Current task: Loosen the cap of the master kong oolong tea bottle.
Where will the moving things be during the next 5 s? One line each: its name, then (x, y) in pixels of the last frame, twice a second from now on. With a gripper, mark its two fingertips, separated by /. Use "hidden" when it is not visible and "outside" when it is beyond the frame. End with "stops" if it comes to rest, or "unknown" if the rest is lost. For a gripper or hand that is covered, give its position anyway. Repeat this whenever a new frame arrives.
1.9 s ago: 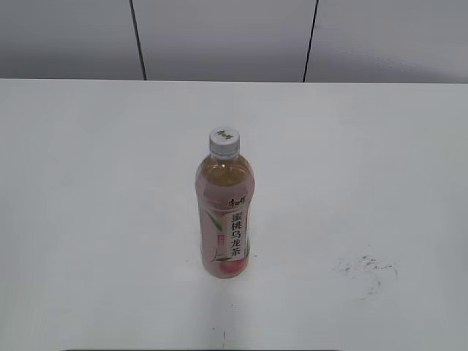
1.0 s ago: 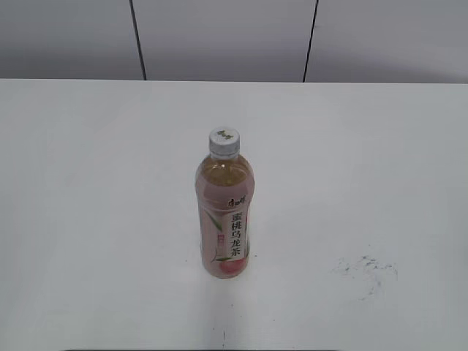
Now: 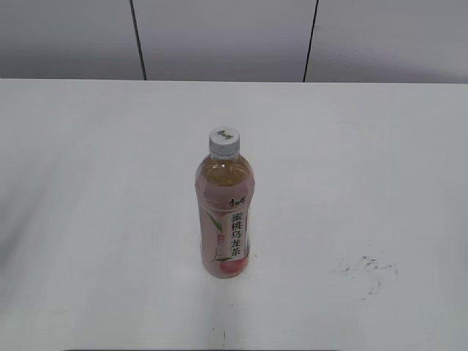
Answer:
pink-labelled oolong tea bottle: (224, 210) (224, 210) (224, 210) (225, 210) (230, 208) (229, 201) (234, 207) (236, 211) stops
white bottle cap: (224, 140) (224, 140) (224, 140) (225, 140) (230, 137) (229, 124) (237, 135) (241, 141) stops
robot's left gripper: outside (88, 182)/(106, 192) (158, 244)/(180, 277) (201, 195)/(223, 226) (228, 184)/(249, 213) (235, 195)/(249, 214) (240, 202)/(252, 225) (242, 205)/(254, 229) stops
robot's right gripper: outside outside outside outside outside outside outside (315, 126)/(331, 125) (245, 135)/(264, 130) (222, 139)/(255, 132) (227, 140)/(263, 132)

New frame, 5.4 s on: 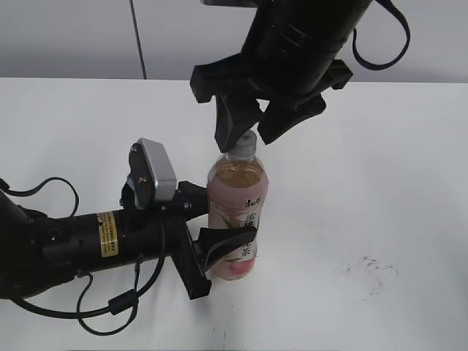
robot's right gripper: (224, 144)/(259, 137) (229, 151)/(246, 140) (243, 157)/(235, 136) (224, 153)/(207, 113) (213, 122)/(252, 100) (215, 128)/(259, 118) (211, 139)/(249, 130) (213, 146)/(252, 138) (225, 147)/(245, 139) (241, 154)/(229, 134) (235, 166)/(222, 124)

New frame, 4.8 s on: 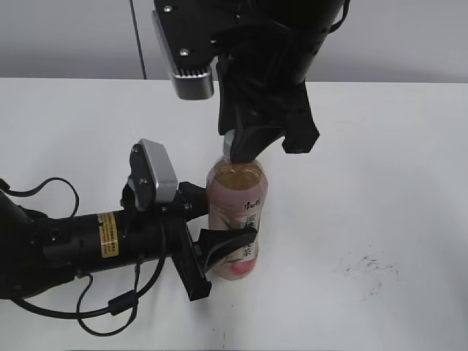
robot's right gripper: (240, 156)/(229, 132) (203, 110)/(237, 83) (218, 137)/(264, 127) (226, 149)/(256, 142) (243, 157)/(236, 136) (226, 170)/(213, 128) (181, 74)/(231, 62) (215, 141)/(256, 132) (224, 145)/(244, 135) (240, 150)/(229, 130) (202, 134)/(221, 97)

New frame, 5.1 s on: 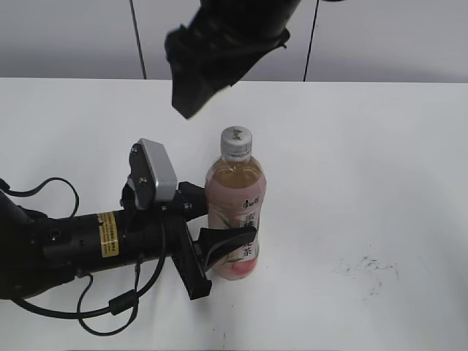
robot's right gripper: (184, 96)/(223, 73) (205, 114)/(251, 106) (222, 142)/(251, 136) (234, 152)/(231, 131) (235, 157)/(226, 128) (193, 102)/(231, 76) (201, 120)/(253, 112) (231, 147)/(249, 135) (243, 154)/(234, 133) (190, 135)/(200, 92) (194, 75)/(246, 69)

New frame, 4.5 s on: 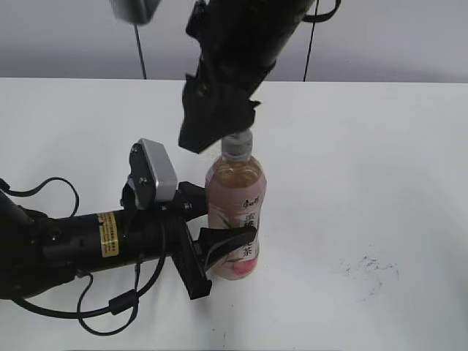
white bottle cap: (237, 140) (237, 140) (237, 140) (237, 140) (237, 140) (237, 140) (237, 140) (238, 140) (238, 139) (238, 138) (259, 59)
robot's right gripper: (187, 131)/(200, 88) (195, 78)/(247, 73) (223, 140)/(251, 134) (237, 149)/(232, 129) (232, 161)/(220, 118) (170, 26)/(224, 19) (204, 112)/(253, 104) (226, 147)/(250, 141) (242, 153)/(234, 132) (242, 151)/(232, 130) (252, 63)/(267, 48)

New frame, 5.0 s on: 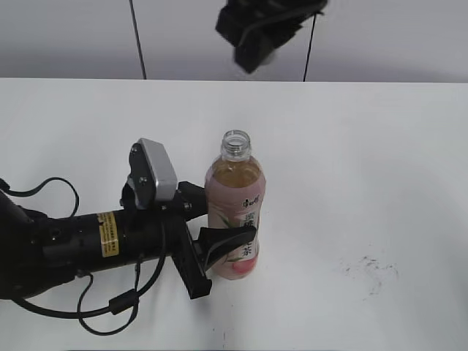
white bottle cap: (261, 52) (311, 141) (361, 230) (381, 267) stops
robot's left gripper: (241, 204)/(253, 228) (241, 204)/(253, 227) (241, 204)/(253, 227) (239, 200)/(256, 232) (226, 205)/(243, 238) (167, 177)/(189, 205) (60, 79)/(96, 84) outside outside stops
robot's right gripper: (269, 61)/(286, 47) (386, 218)/(405, 213) (371, 270)/(392, 264) (361, 267)/(399, 258) (362, 268)/(400, 258) (364, 272)/(402, 261) (366, 264)/(406, 255) (428, 245)/outside outside outside outside

